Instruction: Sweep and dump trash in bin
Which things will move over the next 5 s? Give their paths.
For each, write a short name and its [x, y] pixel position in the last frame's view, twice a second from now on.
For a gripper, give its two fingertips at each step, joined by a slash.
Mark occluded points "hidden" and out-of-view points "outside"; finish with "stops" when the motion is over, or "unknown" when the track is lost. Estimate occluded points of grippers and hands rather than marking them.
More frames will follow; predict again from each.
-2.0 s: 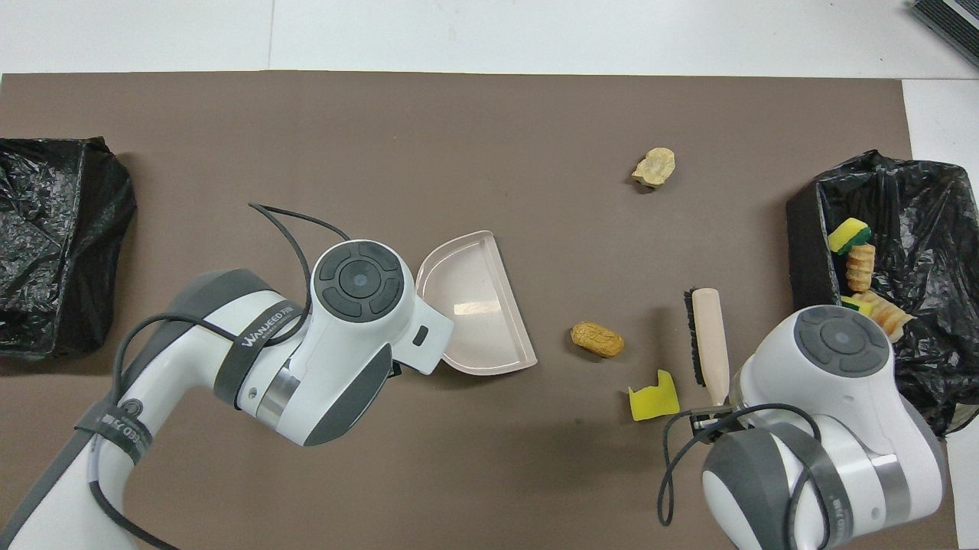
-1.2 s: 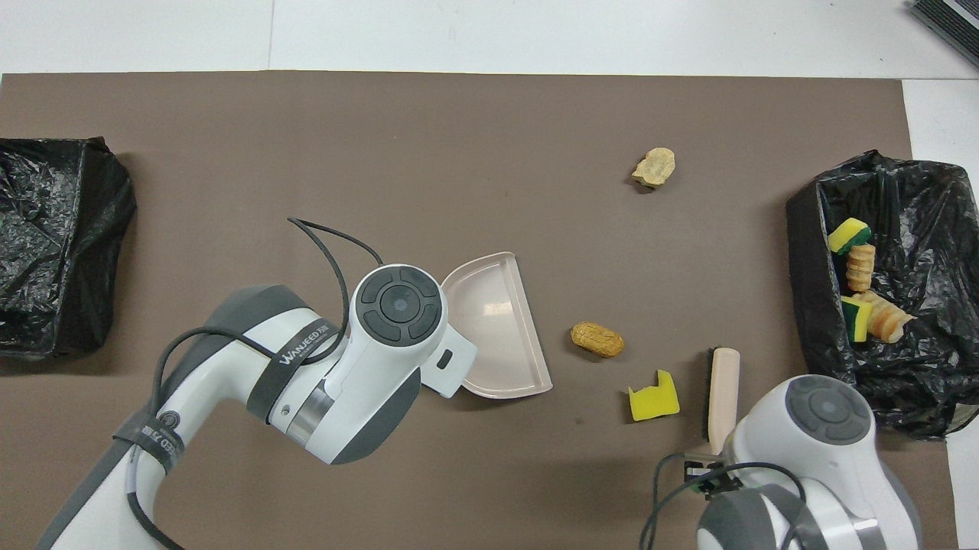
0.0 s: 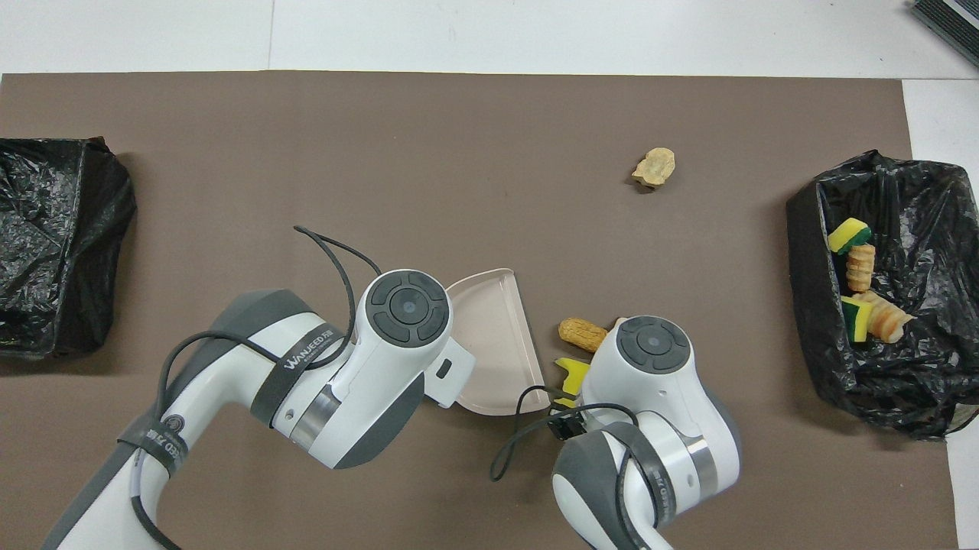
beige dustpan: [476, 347] [476, 348] [472, 336] [468, 306] [466, 293] [480, 292] [483, 299] [483, 299] [483, 299] [483, 299] [454, 288]
beige hand brush: [595, 400] [541, 391] [507, 378] [532, 364] [597, 326] [704, 256] [716, 202] [687, 211] [631, 254] [577, 290] [596, 291]
brown toy potato: [584, 335] [525, 314] [482, 286] [460, 259] [457, 247] [471, 243] [477, 252] [477, 252] [477, 253] [476, 254] [451, 242]
yellow and green sponge piece: [575, 380] [541, 371] hidden [501, 316] [507, 302] [516, 303] [517, 313] [517, 313] [517, 313] [517, 314] [488, 308]
pale pastry piece: [655, 167] [655, 167] [655, 167] [655, 167] [655, 167] [655, 167] [655, 167] [646, 170] [581, 211] [520, 256] [478, 260]
robot's left gripper: [391, 373]/[387, 353] [388, 373]/[384, 353] [396, 362]/[392, 342] [402, 350]/[392, 332] [408, 343]/[397, 326] [416, 333]/[406, 316] [414, 336]/[406, 318] [415, 337]/[407, 319] [413, 338]/[405, 320] [413, 338]/[405, 320] [404, 330]/[398, 311]
robot's right gripper: [589, 452]/[573, 446] [535, 447]/[519, 442] [521, 436]/[505, 439] [554, 423]/[538, 427] [626, 384]/[609, 389] [728, 305]/[711, 310] [744, 246]/[728, 253] [717, 249]/[702, 256] [654, 295]/[640, 303] [605, 339]/[593, 349] [614, 336]/[601, 342]

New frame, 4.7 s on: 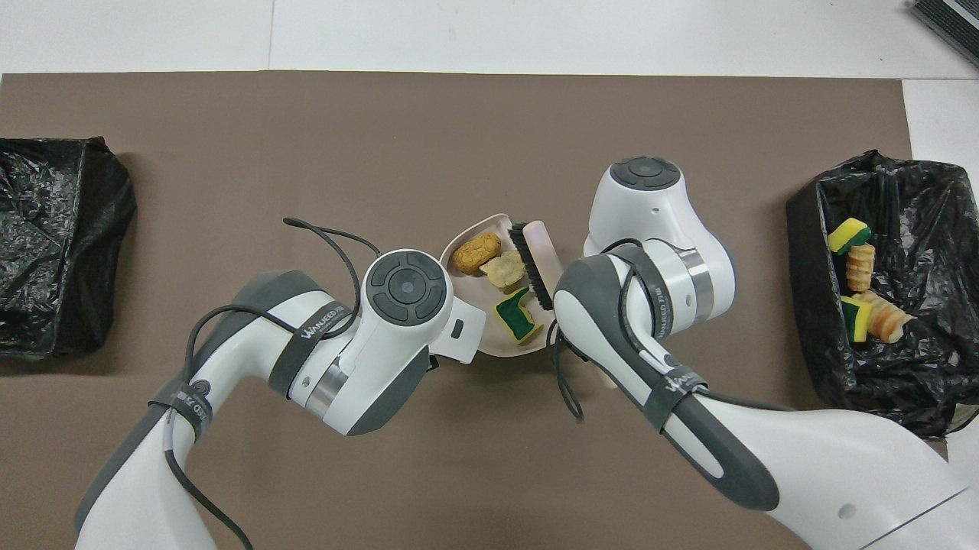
beige dustpan: [483, 299] [439, 282] [348, 265] [185, 247] [40, 237] hidden hidden [3, 237] [150, 225] [313, 229] [388, 241]
beige hand brush: [563, 299] [613, 287] [614, 303] [536, 363] [454, 436] [444, 466] [448, 474] stops
brown toy potato: [476, 254] [439, 237] [353, 218] [192, 198] [66, 183] hidden [5, 231] hidden hidden [5, 231] [5, 231]
yellow and green sponge piece: [517, 315] [472, 305] [385, 293] [231, 278] [75, 267] [0, 282] [28, 311] stops
pale pastry piece: [503, 269] [464, 256] [378, 241] [219, 223] [65, 211] [20, 234] [45, 258] [47, 261] hidden [47, 261] [47, 261]
robot's left gripper: [413, 337]/[405, 319] [382, 317]/[377, 298] [258, 291]/[254, 270] [79, 289]/[73, 267] outside outside outside outside [35, 264]/[27, 241] [273, 291]/[256, 279] [407, 315]/[387, 311]
robot's right gripper: [595, 345]/[583, 354] [638, 330]/[624, 334] [623, 366]/[605, 366] [539, 432]/[520, 431] [469, 501]/[451, 501] [462, 538]/[444, 539] [463, 541]/[444, 543] [491, 519]/[428, 522] [533, 444]/[469, 444] [631, 365]/[566, 370] [740, 319]/[675, 333]

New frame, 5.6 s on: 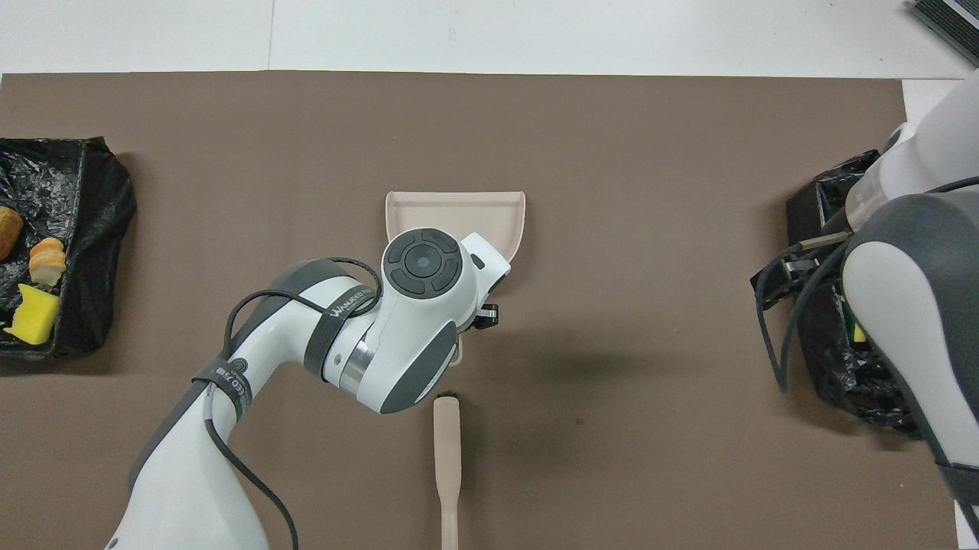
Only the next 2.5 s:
robot's left gripper: [463, 320]/[444, 320] [454, 302]/[398, 304] [321, 308]/[258, 312] [186, 328]/[115, 323] [93, 299]/[4, 290] [78, 269]/outside
robot's right gripper: [835, 285]/[764, 299] [887, 257]/[811, 265] [938, 245]/[854, 252] [938, 261]/[855, 267] [939, 261]/[856, 266] [970, 278]/[885, 281]

